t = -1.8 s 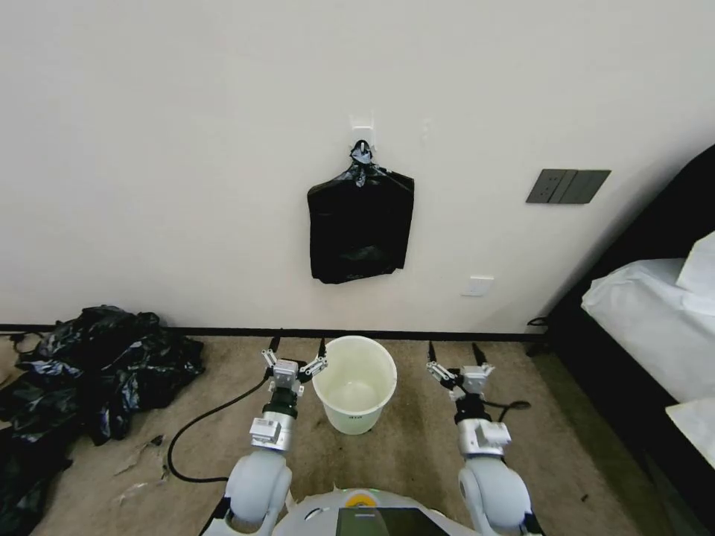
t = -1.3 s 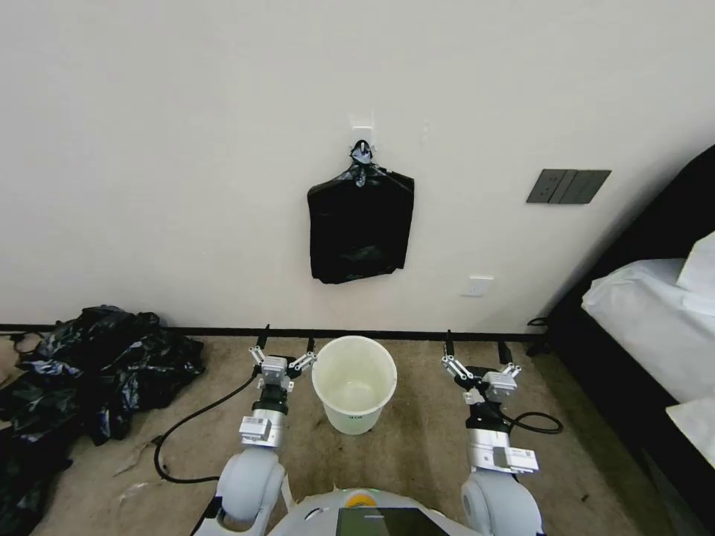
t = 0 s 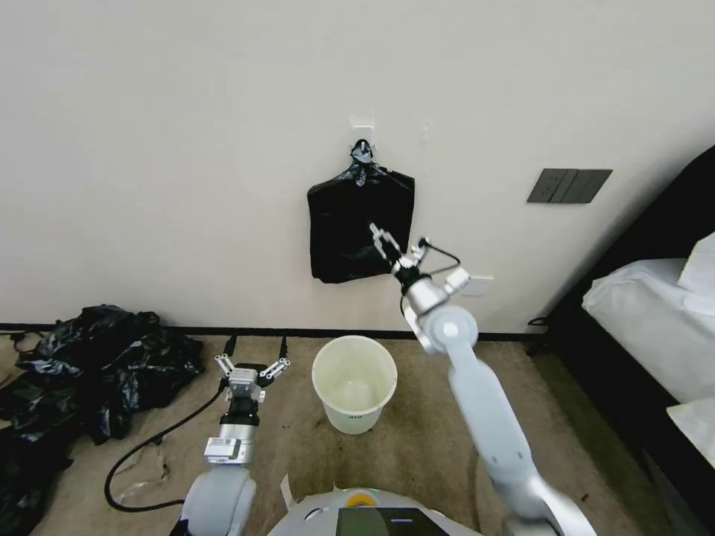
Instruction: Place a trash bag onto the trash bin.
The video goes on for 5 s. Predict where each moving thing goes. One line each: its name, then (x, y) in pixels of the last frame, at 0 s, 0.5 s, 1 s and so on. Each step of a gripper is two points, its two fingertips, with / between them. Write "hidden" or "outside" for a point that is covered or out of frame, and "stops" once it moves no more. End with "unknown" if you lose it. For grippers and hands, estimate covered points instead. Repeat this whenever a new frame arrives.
black plastic trash bag: (360, 223) (360, 223) (360, 223) (359, 222) (357, 222) (358, 223) (361, 223) (365, 224) (369, 230) (370, 240) (375, 234)
robot's left gripper: (238, 330)/(285, 334) (231, 329)/(280, 332) (231, 327)/(280, 330) (233, 327)/(281, 330) (231, 327)/(280, 329) (231, 327)/(280, 329) (234, 323)/(283, 326) (239, 321)/(287, 324) (245, 317)/(293, 321) (250, 312)/(299, 319) (265, 300)/(314, 311)
robot's right gripper: (380, 235)/(368, 215) (370, 192)/(363, 162) (365, 181)/(357, 156) (362, 170)/(360, 163) (360, 167)/(360, 167) (365, 185)/(365, 185) (377, 230)/(377, 230) (380, 265)/(379, 265) (384, 293)/(384, 293) (383, 319)/(383, 319) (397, 303)/(397, 303)

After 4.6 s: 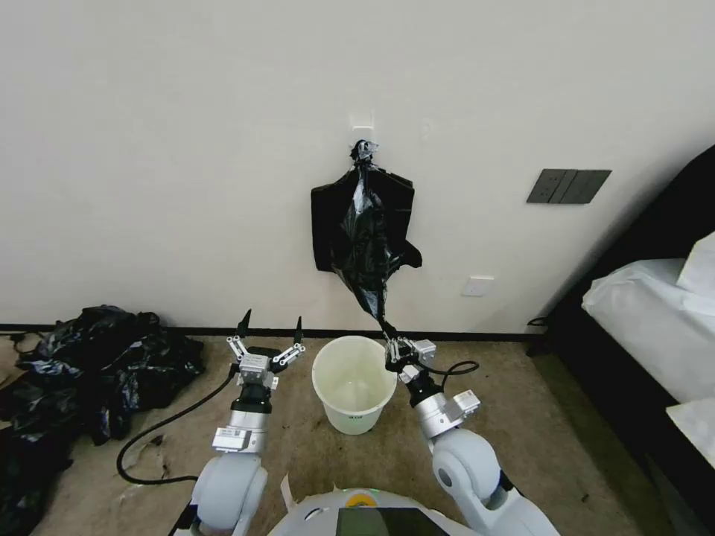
black plastic trash bag: (370, 241) (377, 232) (378, 228) (380, 228) (385, 229) (385, 229) (384, 230) (380, 230) (374, 231) stops
robot's left gripper: (251, 311)/(300, 318) (278, 294)/(326, 307) (329, 234)/(373, 252) (354, 229)/(397, 244) (364, 228)/(390, 233) (373, 232)/(376, 233) (362, 227)/(362, 227) (358, 233)/(358, 233) (346, 235)/(347, 235) stops
robot's right gripper: (383, 322)/(383, 322) (402, 291)/(402, 291) (406, 281)/(406, 281) (408, 279)/(408, 280) (413, 280)/(413, 281) (416, 278)/(416, 278) (425, 277)/(425, 277) (447, 276)/(423, 281) (425, 244)/(382, 272) (406, 227)/(372, 258) (402, 227)/(387, 242)

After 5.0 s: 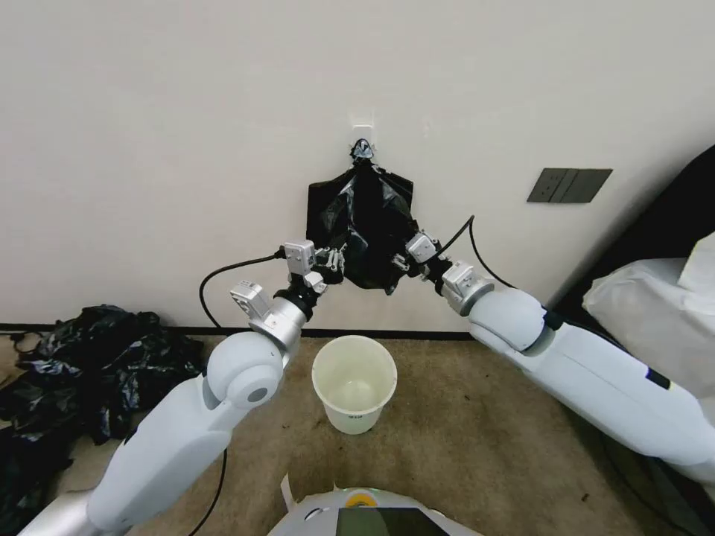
black plastic trash bag: (369, 230) (373, 228) (373, 234) (371, 237) (370, 239) (374, 239) (376, 238) (371, 242) (368, 264) (366, 289) (363, 314)
robot's left gripper: (349, 232)/(349, 232) (352, 229)/(352, 229) (343, 243)/(343, 243) (336, 255)/(337, 255) (328, 230)/(351, 236) (346, 238)/(366, 245) (360, 241)/(360, 241) (347, 241)/(347, 241) (340, 249)/(340, 249) (337, 266)/(338, 266) (338, 277)/(338, 277)
robot's right gripper: (402, 227)/(387, 242) (413, 233)/(413, 234) (414, 236)/(414, 236) (407, 258)/(406, 258) (410, 249)/(410, 249) (415, 242)/(415, 242) (419, 237)/(419, 237) (411, 247)/(411, 247) (411, 267)/(411, 267) (413, 273)/(412, 273) (403, 304)/(403, 304)

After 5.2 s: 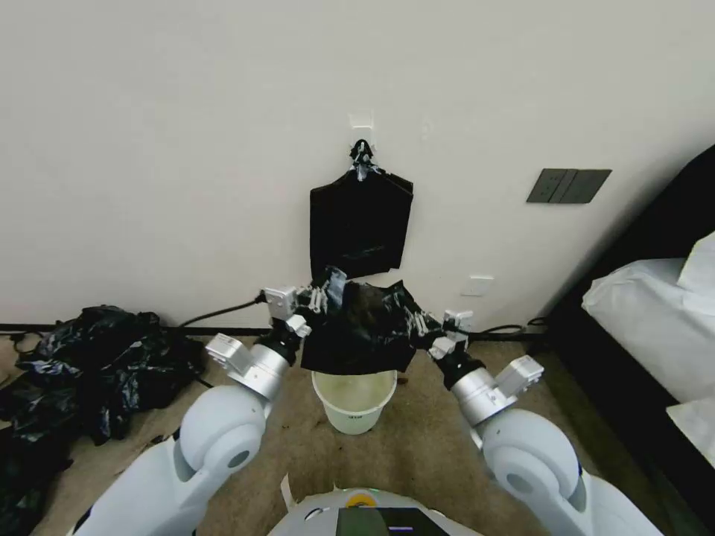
black plastic trash bag: (361, 324) (352, 327) (357, 335) (355, 348) (353, 361) (351, 373) (352, 381) (353, 386) stops
robot's left gripper: (331, 270)/(332, 270) (324, 266)/(325, 266) (335, 269)/(335, 269) (324, 323)/(324, 323) (311, 368)/(311, 368) (295, 402)/(295, 402) (297, 409)/(297, 409) (299, 408)/(299, 408) (299, 407)/(299, 407) (297, 407)/(297, 407) (285, 400)/(290, 402)
robot's right gripper: (401, 297)/(401, 297) (399, 287)/(399, 287) (410, 286)/(410, 286) (401, 338)/(400, 338) (406, 374)/(406, 374) (404, 392)/(403, 392) (405, 397)/(405, 397) (406, 401)/(405, 401) (403, 400)/(403, 400) (404, 401)/(403, 401) (408, 398)/(401, 399)

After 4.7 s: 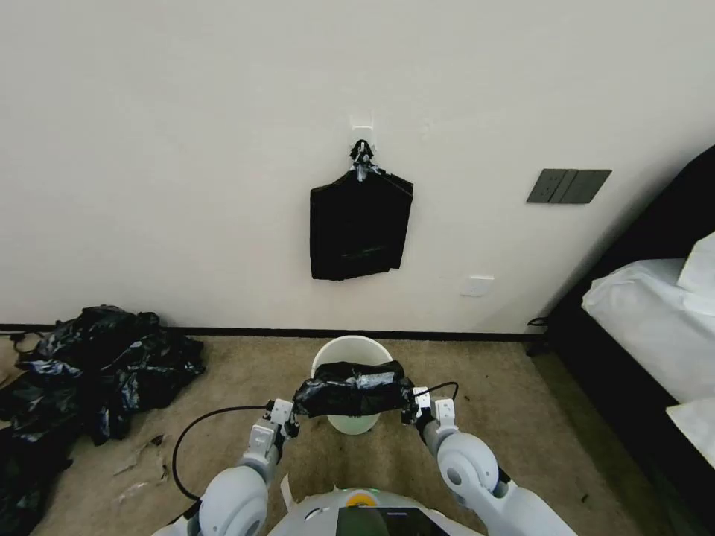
robot's left gripper: (295, 401)/(295, 401) (280, 398)/(294, 401) (281, 382)/(313, 394) (278, 381)/(310, 402) (277, 370)/(306, 401) (229, 362)/(271, 370) (215, 382)/(262, 378) (215, 390)/(263, 388) (217, 383)/(265, 382) stops
robot's right gripper: (403, 400)/(403, 400) (415, 398)/(400, 400) (428, 399)/(395, 406) (427, 399)/(393, 406) (427, 398)/(393, 405) (432, 375)/(396, 391) (418, 321)/(389, 344) (382, 297)/(364, 314) (355, 315)/(340, 335) (352, 327)/(338, 346) (357, 338)/(348, 351)

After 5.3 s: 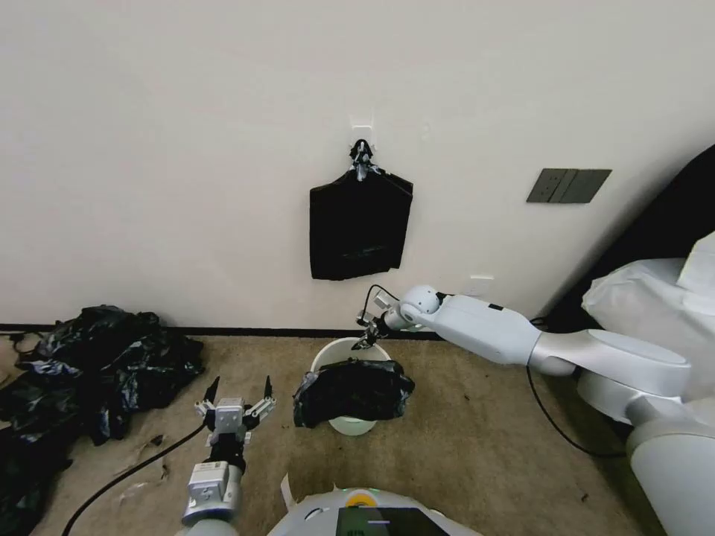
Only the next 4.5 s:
black plastic trash bag: (353, 392) (346, 392) (359, 380) (372, 367) (364, 371) (356, 375) stops
white plastic trash bin: (352, 385) (351, 382) (368, 371) (385, 361) (379, 367) (372, 373) (367, 379) stops
robot's left gripper: (219, 379)/(268, 377) (224, 379)/(272, 378) (231, 374)/(278, 374) (252, 369)/(296, 372) (252, 368)/(295, 368) (248, 372)/(292, 372) (248, 373)/(292, 372) (249, 375)/(293, 374) (251, 377)/(295, 376) (258, 375)/(300, 375)
robot's right gripper: (356, 342)/(352, 349) (358, 344)/(357, 345) (386, 325)/(384, 326) (412, 329)/(410, 330) (413, 339)/(411, 339) (408, 356)/(406, 356) (404, 367)/(401, 367) (409, 371)/(393, 368) (439, 340)/(404, 340) (382, 355)/(351, 363)

